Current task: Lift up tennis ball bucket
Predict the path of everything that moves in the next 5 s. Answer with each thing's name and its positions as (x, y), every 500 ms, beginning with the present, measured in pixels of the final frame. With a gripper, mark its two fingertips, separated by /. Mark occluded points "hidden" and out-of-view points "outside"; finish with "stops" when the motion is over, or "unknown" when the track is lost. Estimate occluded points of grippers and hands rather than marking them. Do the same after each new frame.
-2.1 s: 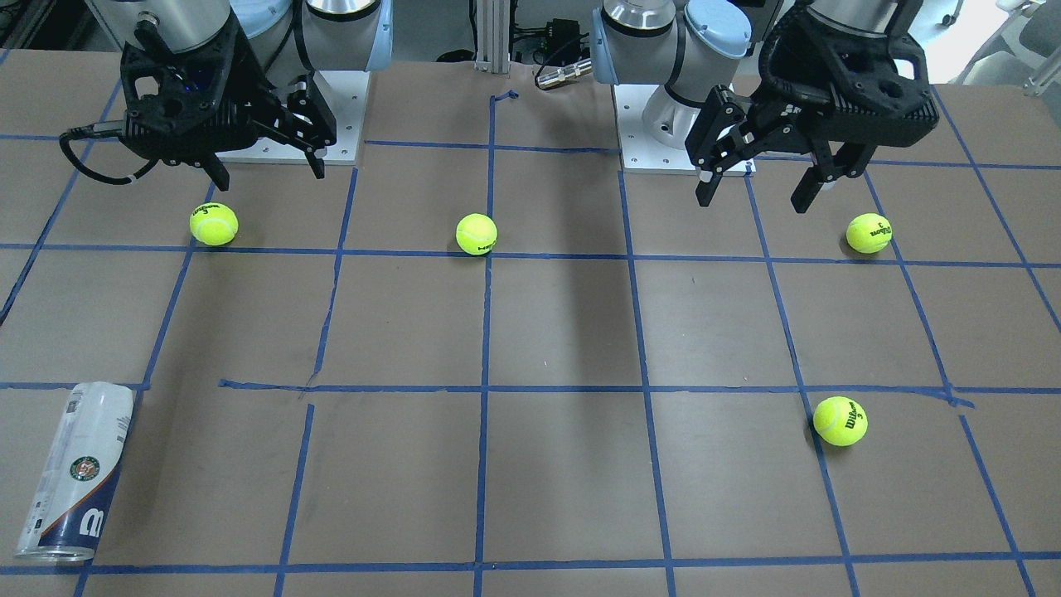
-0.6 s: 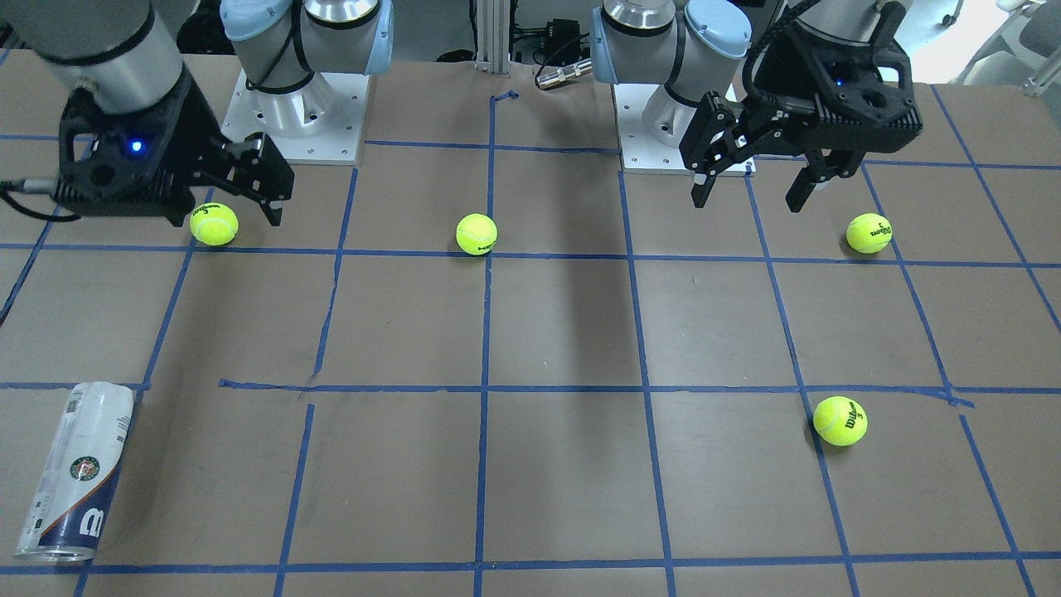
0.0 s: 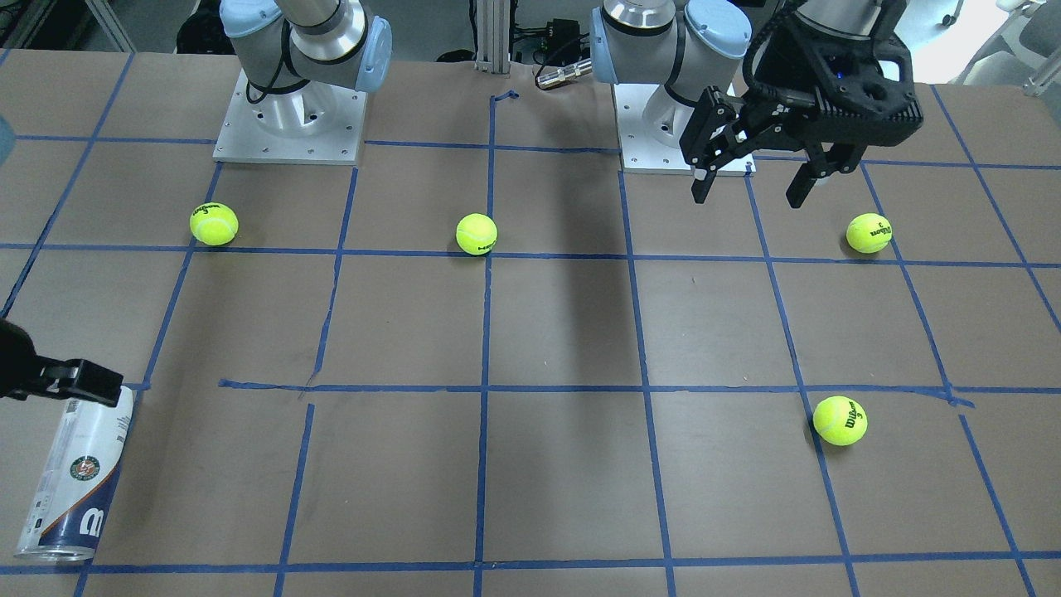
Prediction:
tennis ball can: (76, 469) (73, 468) (70, 468) (70, 468) (80, 467) (106, 465) (201, 454) (323, 437) (417, 416) (492, 391) (560, 368)
robot's right gripper: (114, 396)/(30, 390) (92, 467)/(19, 460) (99, 477)/(31, 471) (108, 480)/(43, 476) (105, 477)/(53, 475) (108, 472)/(54, 476) (239, 445)/(185, 474) (377, 410)/(343, 454) (481, 383)/(470, 431) (555, 359)/(557, 402) (564, 347)/(567, 391)

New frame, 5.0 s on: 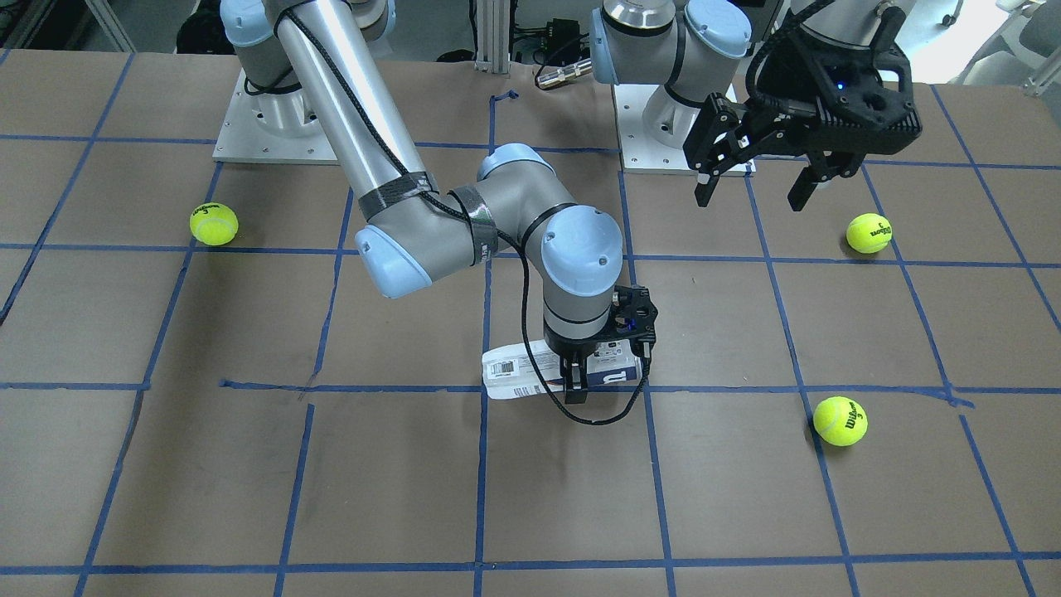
robot's left gripper: (788, 206)/(703, 203) (787, 207)/(702, 203) (785, 209)/(700, 204) (786, 211)/(701, 207) (746, 226)/(665, 213) (709, 277)/(636, 258) (663, 363)/(614, 345) (679, 404)/(643, 389) (669, 398)/(639, 385) (652, 383)/(625, 372) (614, 381)/(589, 371)
robot's right gripper: (565, 347)/(568, 389) (555, 354)/(556, 402) (559, 348)/(559, 402) (554, 327)/(551, 385) (467, 307)/(441, 371) (339, 291)/(279, 347) (293, 293)/(210, 319) (268, 308)/(180, 306) (275, 272)/(187, 261) (278, 244)/(190, 234) (274, 225)/(183, 215)

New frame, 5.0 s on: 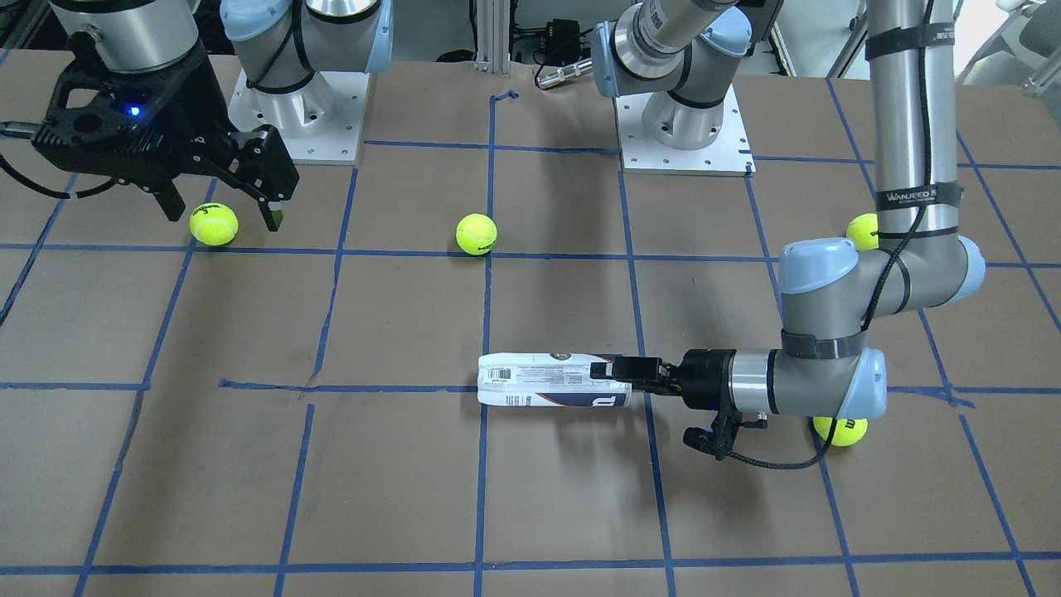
tennis ball can: (554, 380) (550, 377) (554, 385) (575, 413) (597, 441) (606, 451) stops
robot's left gripper: (616, 381)/(590, 371) (601, 378)/(589, 374) (590, 373)/(589, 373) (564, 391)/(564, 391) (591, 433)/(591, 433) (588, 426)/(588, 426) (583, 428)/(578, 428) (612, 415)/(539, 408) (637, 356)/(551, 347) (673, 243)/(587, 235) (761, 224)/(677, 218)

